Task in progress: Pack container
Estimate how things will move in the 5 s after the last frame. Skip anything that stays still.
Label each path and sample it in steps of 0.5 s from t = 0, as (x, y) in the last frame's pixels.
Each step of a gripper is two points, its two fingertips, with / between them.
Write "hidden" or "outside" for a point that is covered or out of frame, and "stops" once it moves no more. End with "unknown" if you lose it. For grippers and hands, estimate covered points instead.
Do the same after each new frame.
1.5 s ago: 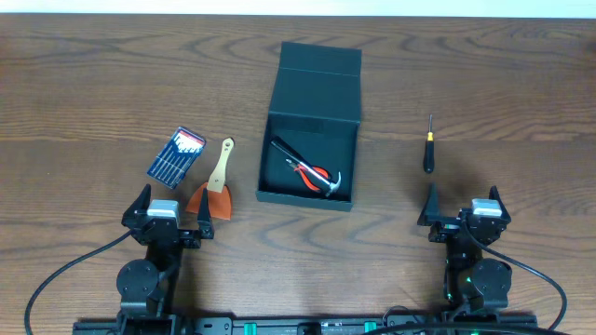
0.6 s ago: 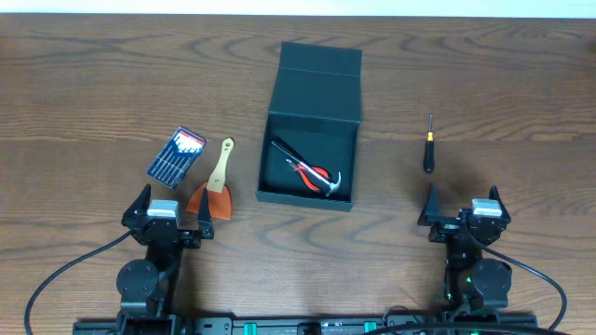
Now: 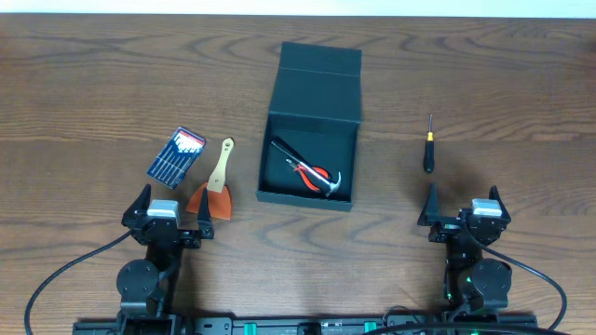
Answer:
robot's left gripper: (153, 186)/(204, 190) (153, 186)/(204, 190) (154, 187)/(204, 190) (157, 179)/(207, 181) (157, 172)/(208, 170) (166, 175)/(215, 174) stops
robot's right gripper: (433, 184)/(485, 188) (433, 184)/(485, 187) (427, 184)/(477, 187) (418, 181)/(467, 181) (422, 151)/(474, 153) (433, 129)/(483, 138) (422, 125)/(466, 133) (418, 133)/(460, 140) (416, 137)/(456, 144) (413, 144)/(452, 151) (416, 149)/(447, 154)

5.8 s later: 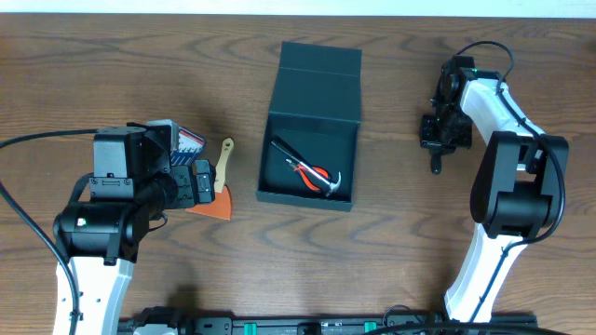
black and yellow screwdriver: (436, 147) (437, 143) (429, 127) (385, 112) (318, 131) (314, 148) (317, 143) stops
robot's left gripper: (163, 172)/(213, 171) (163, 172)/(213, 171) (163, 172)/(213, 171) (163, 172)/(213, 171) (163, 172)/(213, 171) (163, 172)/(213, 171) (163, 173)/(213, 171) (157, 154)/(209, 155) (186, 155)/(233, 170) (200, 161)/(240, 177) (202, 156)/(241, 171)
robot's right gripper: (433, 152)/(434, 152) (433, 152)/(434, 152) (438, 131)/(438, 131) (363, 117)/(363, 117) (321, 136)/(321, 136) (321, 159)/(321, 158) (317, 175)/(326, 148) (321, 112)/(354, 79) (471, 57)/(527, 73) (455, 93)/(504, 110) (439, 126)/(485, 139)

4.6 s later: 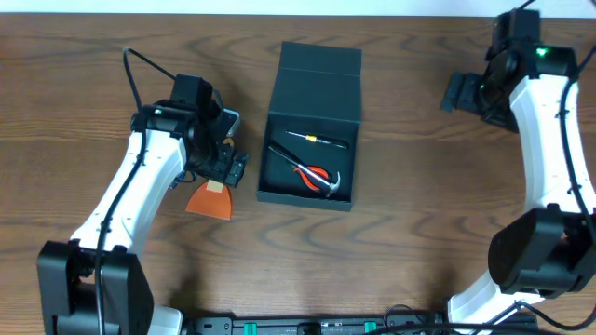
orange scraper with wooden handle: (215, 183) (215, 183) (215, 183) (215, 183) (215, 183) (215, 183) (215, 182) (215, 183) (214, 172) (214, 158) (217, 165)
robot's left gripper: (200, 158)/(240, 174) (201, 156)/(240, 170) (201, 153)/(241, 164) (202, 165)/(240, 176) (202, 168)/(240, 178) (210, 172)/(230, 177) (215, 173)/(225, 175) (215, 174)/(224, 177) (212, 165)/(220, 167) (209, 157)/(216, 159) (216, 159)/(222, 161)
robot's right gripper: (448, 106)/(496, 122) (439, 127)/(484, 140) stops

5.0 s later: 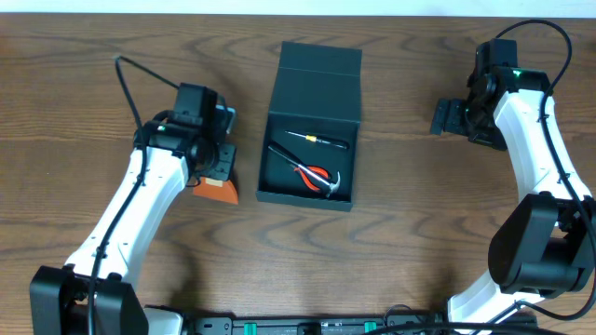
orange scraper with wooden handle: (217, 165) (257, 130) (273, 137) (289, 145) (304, 152) (309, 163) (311, 167) stops
robot's left gripper: (216, 159)/(222, 161) (258, 120)/(263, 124) (296, 127)/(299, 132) (305, 135)/(307, 140) (311, 137)/(312, 142) (310, 155)/(311, 160) (305, 139)/(318, 178) (285, 125)/(309, 163) (130, 98)/(182, 105) (153, 131)/(194, 139) (161, 147)/(198, 160)

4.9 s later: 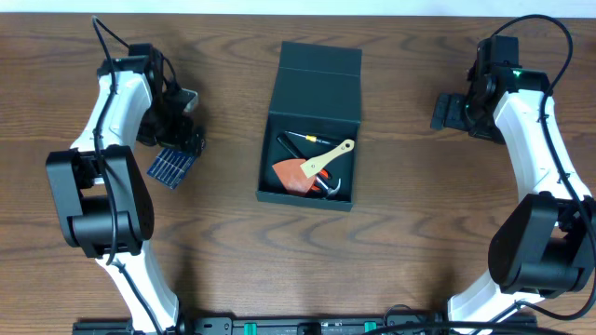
blue precision screwdriver pack: (176, 158) (179, 160) (180, 161) (182, 161) (184, 158) (196, 140) (248, 134) (300, 143) (299, 160) (297, 172) (294, 170)
robot's left gripper: (160, 142)/(197, 155) (163, 160)/(199, 173) (165, 160)/(197, 172) (170, 162)/(192, 171) (170, 162)/(192, 171) (176, 137)/(200, 148) (244, 106)/(261, 133) (308, 128)/(310, 156) (301, 153)/(302, 179) (300, 145)/(304, 185) (282, 107)/(297, 154)
robot's right gripper: (439, 121)/(484, 132) (439, 122)/(484, 133) (438, 126)/(484, 136) (438, 129)/(484, 139) (438, 130)/(484, 140) stops

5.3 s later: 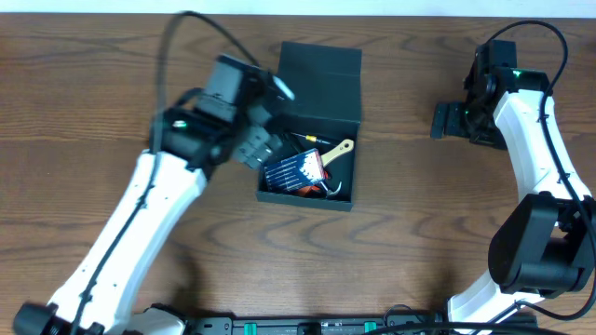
robot's left gripper: (223, 100)/(260, 137) (133, 106)/(187, 109) (101, 126)/(152, 117) (112, 126)/(160, 120) (128, 118)/(173, 116) (146, 114)/(190, 118) (146, 114)/(190, 118) (149, 119)/(192, 125) stops
robot's right gripper: (438, 131)/(484, 140) (438, 128)/(484, 137) (457, 120)/(510, 131) (477, 126)/(477, 126) (420, 114)/(420, 114) (388, 117)/(388, 117) (363, 123)/(363, 123) (359, 114)/(359, 114) (359, 108)/(359, 108) (355, 110)/(355, 110) (348, 98)/(348, 98)

